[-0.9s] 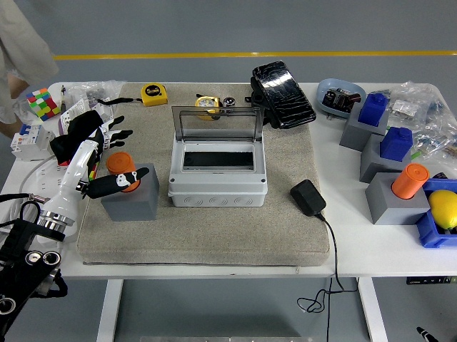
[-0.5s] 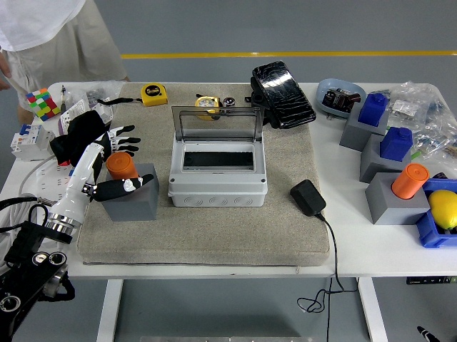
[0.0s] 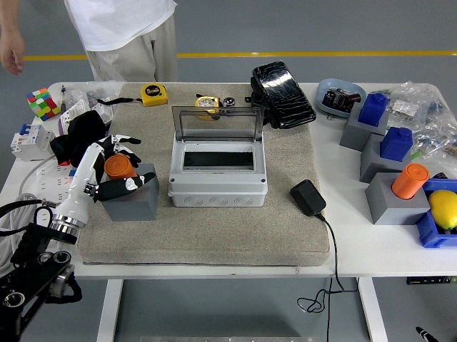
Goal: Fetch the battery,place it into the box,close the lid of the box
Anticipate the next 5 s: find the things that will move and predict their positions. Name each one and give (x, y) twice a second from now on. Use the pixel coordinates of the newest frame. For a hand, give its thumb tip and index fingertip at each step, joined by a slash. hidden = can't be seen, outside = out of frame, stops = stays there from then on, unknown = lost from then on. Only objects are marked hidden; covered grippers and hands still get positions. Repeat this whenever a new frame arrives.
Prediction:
orange cylindrical battery: (123, 173) (125, 173) (144, 151) (187, 153) (212, 156) (216, 155) (216, 157) (218, 164) stops
left robot hand: (155, 175)/(141, 142) (162, 165)/(140, 157) (186, 151)/(163, 145) (226, 166)/(213, 148) (247, 176)/(242, 150) (249, 174)/(246, 148) (252, 170)/(253, 140) (253, 157)/(251, 127) (256, 124)/(246, 95) (249, 117)/(237, 90) (243, 131)/(229, 105)
human hand on the left: (21, 67)/(16, 74) (45, 58)/(42, 63) (96, 35)/(92, 39) (113, 42)/(111, 48) (116, 45)/(114, 51) (116, 54)/(114, 61) (117, 55)/(115, 61) (118, 55)/(116, 61) (136, 60)/(136, 69) (181, 95)/(165, 114) (189, 112)/(171, 132)
human hand on the right: outside (288, 31)/(282, 46) (274, 82)/(277, 99) (260, 117)/(271, 148) (249, 129)/(267, 162) stops

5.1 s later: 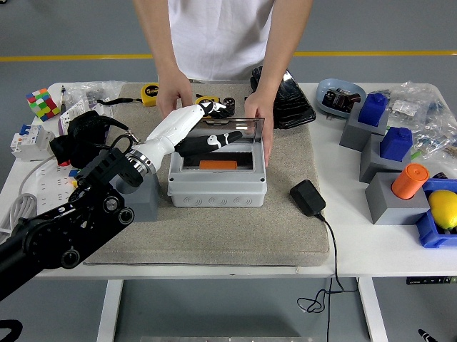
tinted transparent box lid: (218, 130) (218, 142) (218, 155) stops
left robot hand: (241, 134)/(228, 109) (240, 153)/(232, 133) (232, 155)/(227, 139) (202, 109)/(204, 96) (114, 57)/(117, 45) (78, 41)/(80, 28) (69, 37)/(71, 25) (65, 35)/(67, 23) (64, 34)/(67, 22) (62, 32)/(66, 21) (64, 33)/(71, 23)
human hand on the left: (189, 114)/(171, 133) (190, 118)/(172, 139) (183, 111)/(167, 135) (156, 81)/(151, 108) outside outside outside outside outside outside outside
human hand on the right: (248, 130)/(266, 165) (249, 132)/(268, 165) (248, 132)/(268, 163) (248, 130)/(271, 156) outside outside outside outside outside outside outside

